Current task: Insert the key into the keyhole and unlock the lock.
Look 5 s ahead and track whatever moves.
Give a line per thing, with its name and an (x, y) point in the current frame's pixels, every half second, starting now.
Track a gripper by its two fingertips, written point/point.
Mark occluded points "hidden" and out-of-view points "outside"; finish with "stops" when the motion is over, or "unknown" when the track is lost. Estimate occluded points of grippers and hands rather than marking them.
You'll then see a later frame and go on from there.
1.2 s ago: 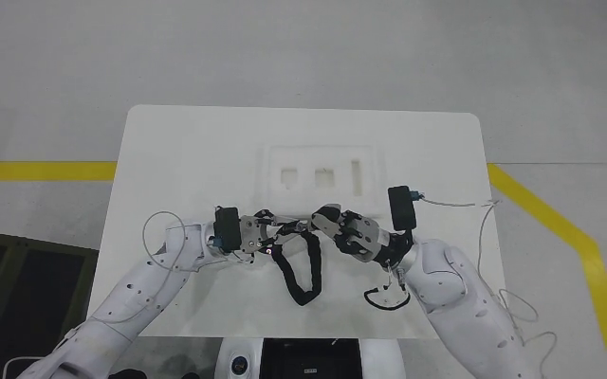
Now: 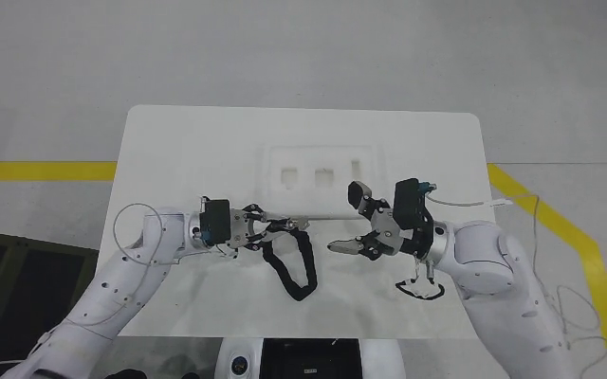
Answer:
black fabric-covered chain lock: (289, 258) (289, 260) (289, 261) (289, 262) (288, 262) (288, 262) (288, 262) (287, 262) (286, 262) (277, 261) (270, 259)
small metal key: (301, 224) (304, 231) (307, 234) (307, 233) (305, 233) (304, 234) (299, 234) (294, 233) (288, 232) (262, 228) (248, 215)
robot's left gripper: (290, 222)/(290, 228) (292, 229)/(292, 234) (294, 232)/(294, 238) (293, 231)/(293, 236) (295, 231)/(295, 236) (296, 231)/(296, 236) (297, 232)/(297, 237) (296, 232)/(296, 238) (283, 229)/(283, 234) (248, 231)/(249, 236) (235, 216)/(237, 221)
robot's right gripper: (330, 252)/(344, 191) (330, 253)/(346, 187) (319, 273)/(323, 197) (313, 276)/(313, 207) (303, 253)/(302, 218) (300, 237)/(300, 233) (296, 241)/(296, 240) (289, 233)/(289, 232) (289, 264)/(302, 197) (318, 247)/(342, 178) (326, 244)/(352, 181)

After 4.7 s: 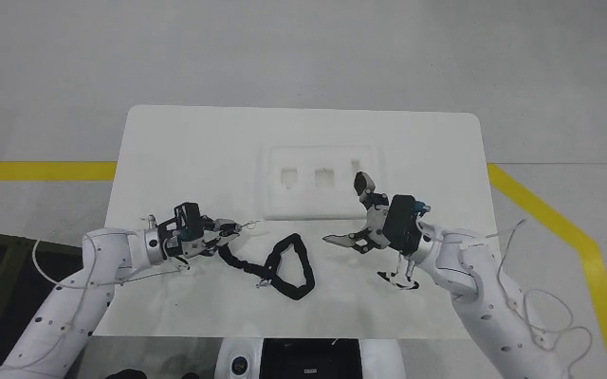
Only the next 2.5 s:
small metal key: (249, 225) (248, 209) (251, 205) stops
robot's left gripper: (239, 226)/(240, 231) (234, 215)/(235, 219) (227, 191)/(241, 232) (202, 153)/(227, 214) (176, 120)/(207, 187) (172, 111)/(203, 179)
robot's right gripper: (323, 244)/(349, 178) (330, 244)/(355, 182) (336, 243)/(362, 183) (356, 211)/(393, 158) (398, 169)/(452, 126) (411, 155)/(472, 114)

